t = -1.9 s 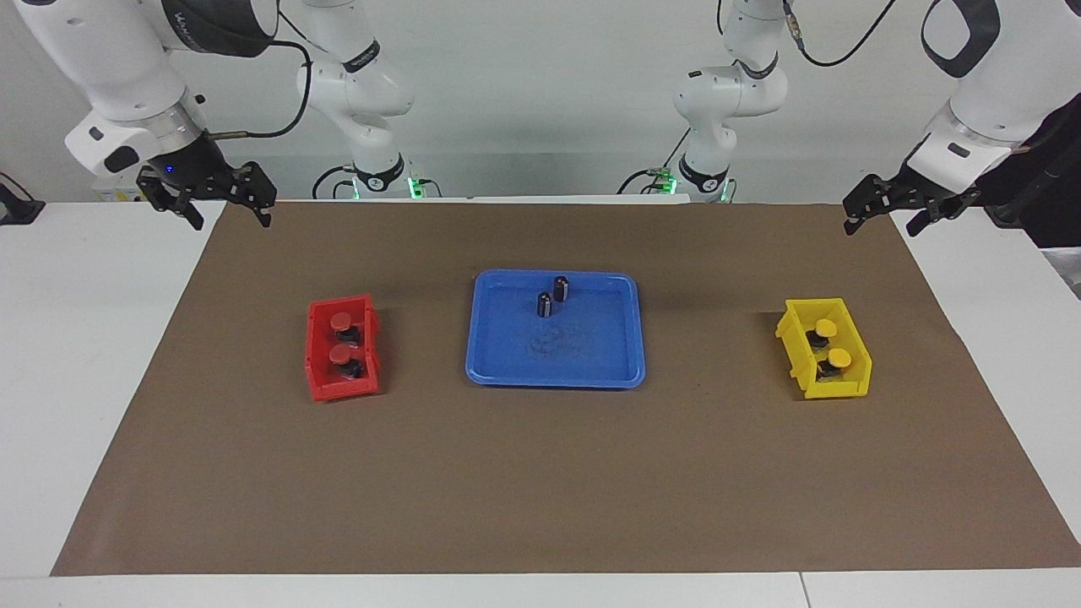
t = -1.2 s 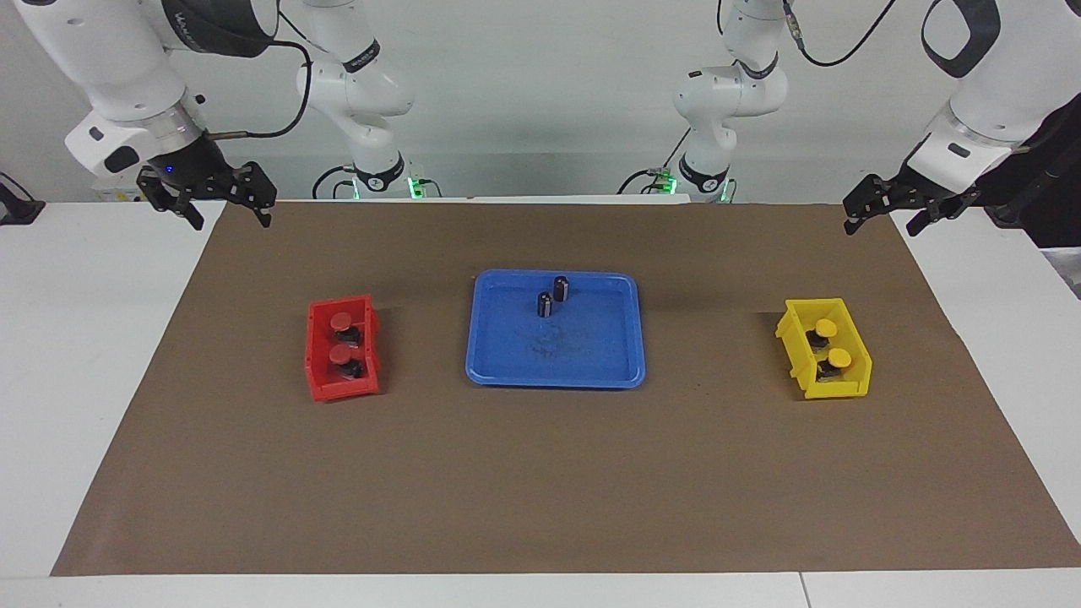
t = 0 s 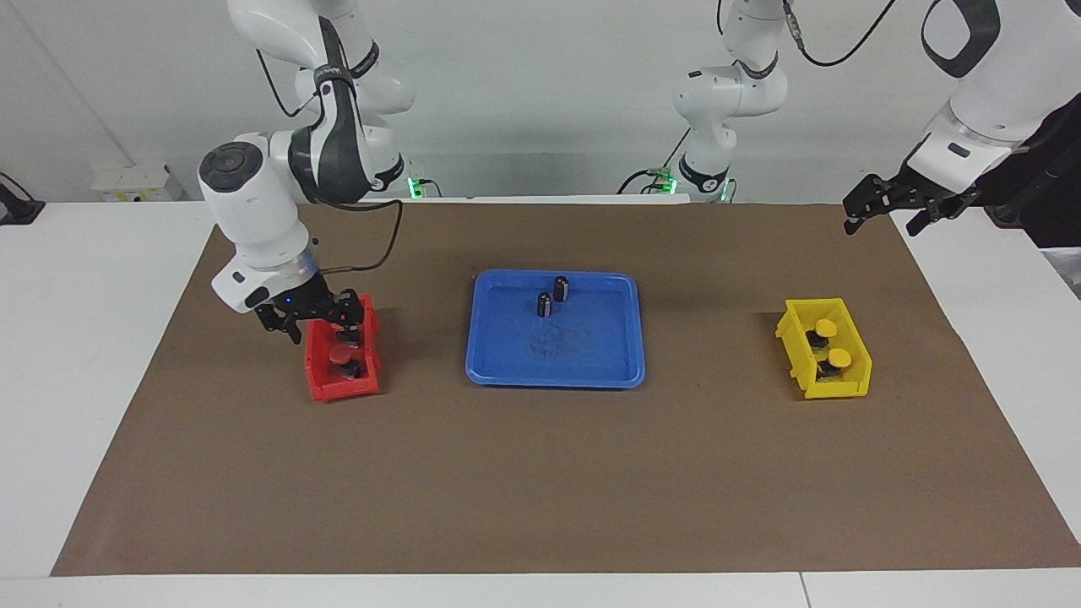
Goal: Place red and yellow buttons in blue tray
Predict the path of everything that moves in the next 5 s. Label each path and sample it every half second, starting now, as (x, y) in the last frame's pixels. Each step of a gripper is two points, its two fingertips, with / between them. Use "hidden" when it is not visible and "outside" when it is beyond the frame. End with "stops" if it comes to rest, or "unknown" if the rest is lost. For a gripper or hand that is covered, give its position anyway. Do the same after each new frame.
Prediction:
red push button: (345, 361) (345, 361) (345, 361) (345, 361) (378, 356) (446, 346) (514, 335) (546, 336) stops
robot's left gripper: (853, 230)/(911, 230) (853, 230)/(911, 230) (853, 230)/(911, 230) (853, 230)/(911, 230) (853, 230)/(911, 230) (852, 230)/(910, 230) (857, 259)/(912, 257) (856, 320)/(894, 317) (838, 359)/(873, 356) (823, 364)/(856, 362) (835, 361)/(854, 359)
robot's right gripper: (300, 341)/(351, 338) (313, 349)/(353, 347) (320, 359)/(357, 356) (324, 361)/(358, 358) (329, 360)/(350, 358) (341, 331)/(366, 328) (507, 325)/(530, 326) (537, 334)/(558, 336) (525, 331)/(558, 334) (391, 304)/(444, 305) (299, 298)/(349, 291)

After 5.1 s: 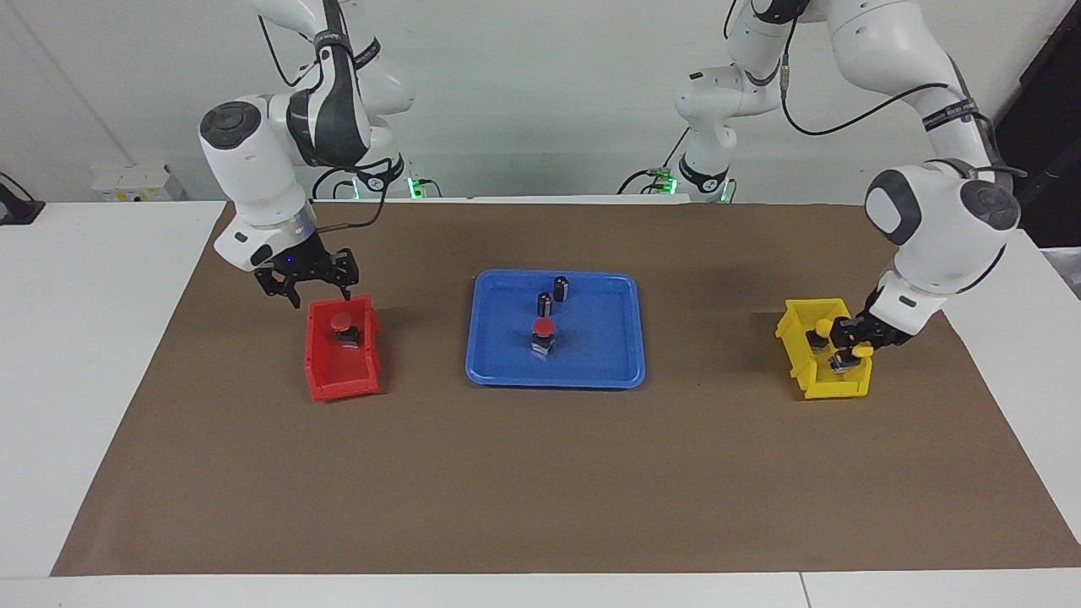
red push button: (345, 329) (345, 329) (345, 329) (345, 329) (344, 329) (342, 325) (400, 316) (490, 325) stops
yellow push button: (851, 358) (745, 341) (661, 339) (587, 338) stops
yellow push button: (821, 334) (821, 334) (821, 334) (821, 334) (821, 334) (821, 334) (821, 334) (821, 334) (821, 334) (819, 329) (797, 314)
robot's left gripper: (845, 355)/(864, 354) (747, 340)/(766, 337) (609, 321)/(628, 320) (579, 340)/(597, 338) (570, 336)/(613, 332) (697, 332)/(746, 326) (821, 321)/(868, 319) (822, 319)/(853, 319) (817, 327)/(848, 327) (821, 329)/(840, 328) (797, 307)/(819, 303)
robot's right gripper: (299, 304)/(346, 298) (312, 324)/(350, 319) (319, 331)/(355, 327) (323, 330)/(358, 325) (328, 329)/(357, 325) (326, 321)/(348, 317) (399, 312)/(423, 311) (480, 328)/(502, 328) (486, 327)/(507, 326) (480, 329)/(512, 327) (386, 296)/(440, 302)

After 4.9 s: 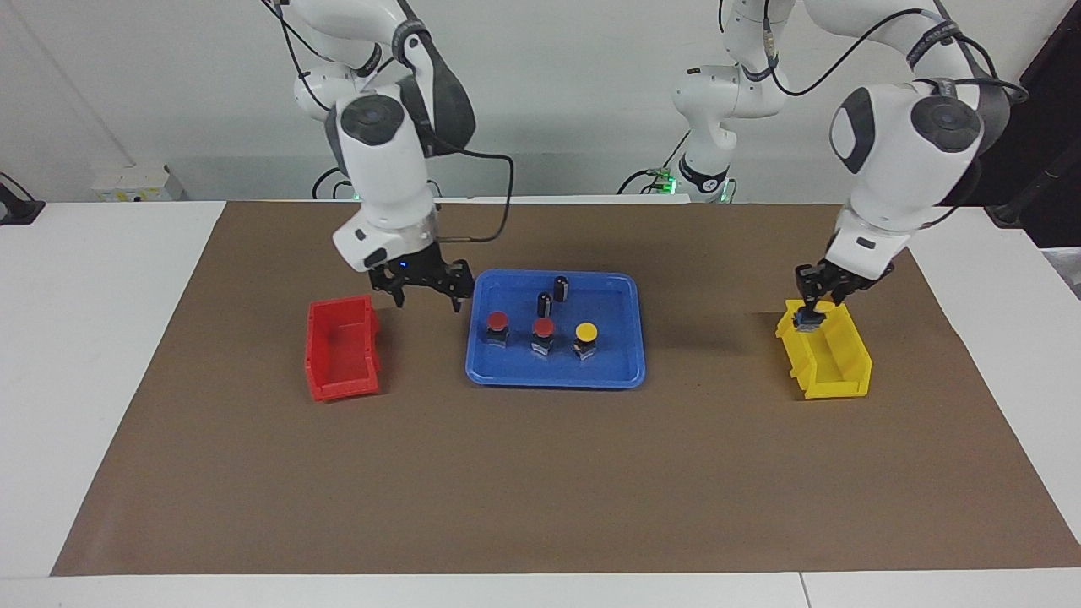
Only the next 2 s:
yellow push button: (814, 314) (662, 316) (627, 339) stops
robot's left gripper: (814, 306)/(837, 303) (648, 313)/(669, 310) (619, 337)/(639, 335) (611, 336)/(645, 331) (685, 306)/(734, 297)
robot's right gripper: (404, 305)/(457, 310) (274, 216)/(331, 223) (230, 220)/(288, 226) stops

